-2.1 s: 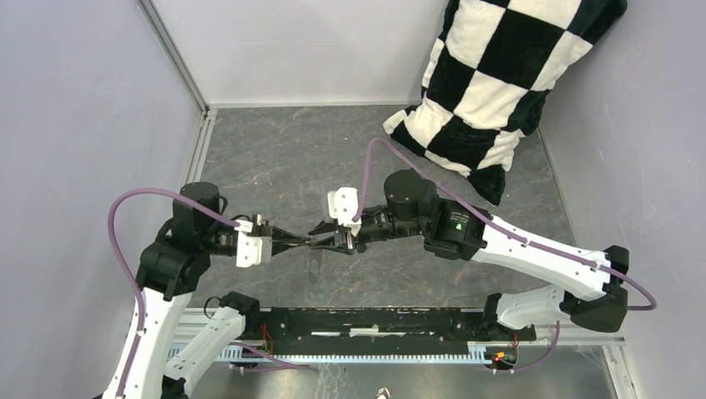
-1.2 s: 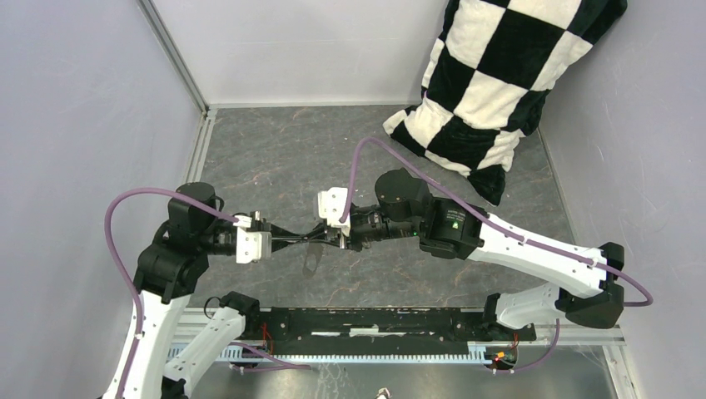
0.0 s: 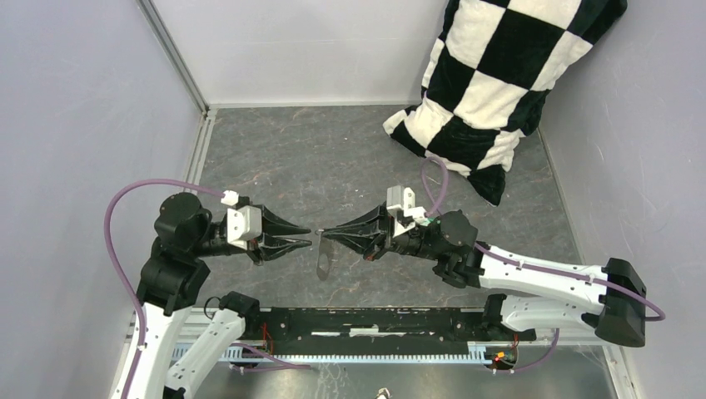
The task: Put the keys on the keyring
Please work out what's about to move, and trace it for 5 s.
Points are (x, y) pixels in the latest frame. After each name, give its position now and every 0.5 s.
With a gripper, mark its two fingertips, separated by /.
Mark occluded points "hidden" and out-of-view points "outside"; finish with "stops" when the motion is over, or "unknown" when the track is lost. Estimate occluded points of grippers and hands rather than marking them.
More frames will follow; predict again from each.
robot's right gripper: (322, 231)/(322, 231) (319, 230)/(319, 230) (314, 232)/(314, 232) (313, 234)/(313, 234) (315, 234)/(315, 234) (316, 235)/(316, 235) (313, 236)/(313, 236) (311, 237)/(311, 237) (326, 243)/(328, 220) (384, 231)/(401, 215) (417, 231)/(431, 224)

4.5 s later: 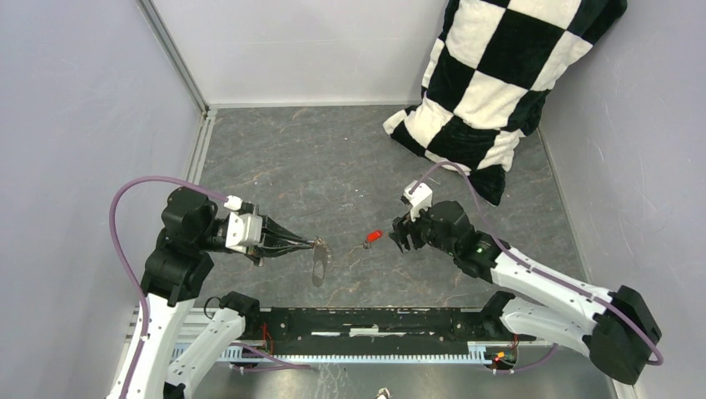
green-tagged key: hidden hidden hidden hidden hidden hidden hidden hidden (399, 221) (368, 231) (344, 246)
robot's right gripper: (390, 233)/(407, 218) (418, 230)/(432, 223) (419, 229)/(426, 226) (417, 226)/(421, 224) (419, 223)/(426, 219) (417, 227)/(423, 223) (418, 224)/(421, 222) (419, 223)/(419, 223) (399, 215)/(399, 215) (370, 226)/(370, 226) (345, 243)/(345, 243)

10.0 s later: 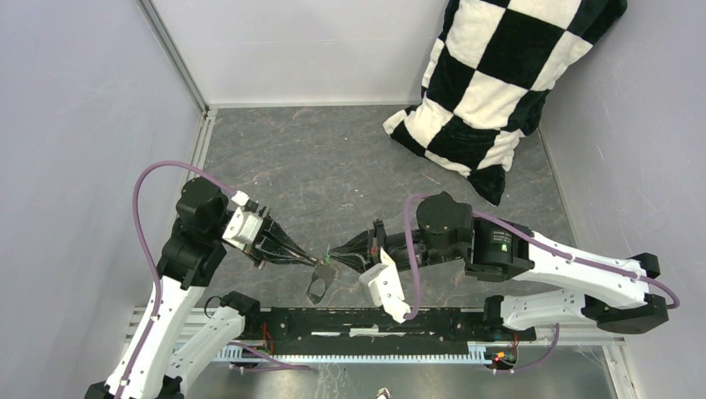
green-tagged key: (328, 257) (326, 260) (324, 262) (324, 263) (323, 263) (320, 263) (316, 261) (314, 260) (311, 258) (309, 253) (312, 248)
robot's right gripper: (328, 254)/(328, 254) (325, 256)/(325, 256) (321, 260)/(321, 260) (321, 260)/(321, 260) (320, 262)/(320, 262) (319, 263)/(319, 263) (315, 264)/(315, 264) (312, 264)/(312, 264) (308, 262)/(308, 262) (294, 251)/(294, 251) (311, 250)/(311, 250)

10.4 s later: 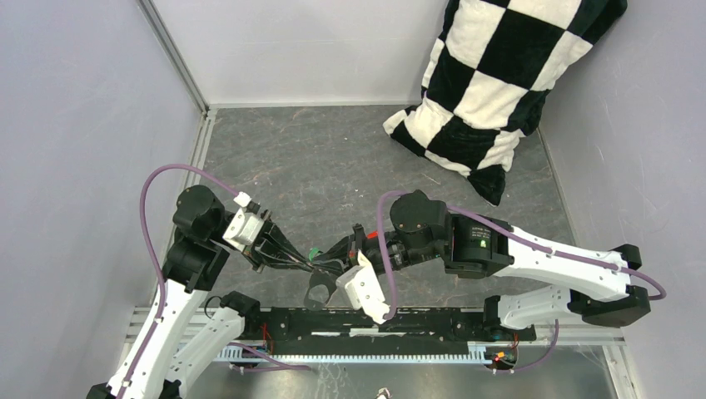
keyring with metal tag: (320, 289) (320, 289) (320, 289) (320, 289) (320, 289) (320, 290) (320, 290) (324, 276) (327, 268) stops
robot's left gripper: (317, 267)/(317, 267) (317, 268)/(317, 268) (317, 268)/(317, 268) (317, 268)/(317, 268) (317, 269)/(317, 269) (317, 268)/(317, 268) (316, 269)/(316, 269) (319, 264)/(319, 264) (321, 251)/(321, 251) stops
robot's right gripper: (312, 264)/(312, 264) (308, 262)/(308, 262) (307, 259)/(307, 259) (303, 259)/(303, 259) (303, 257)/(302, 256) (302, 259)/(297, 245) (299, 252)/(293, 236) (322, 237)/(321, 212) (314, 246)/(313, 231) (317, 245)/(316, 232) (314, 247)/(313, 243)

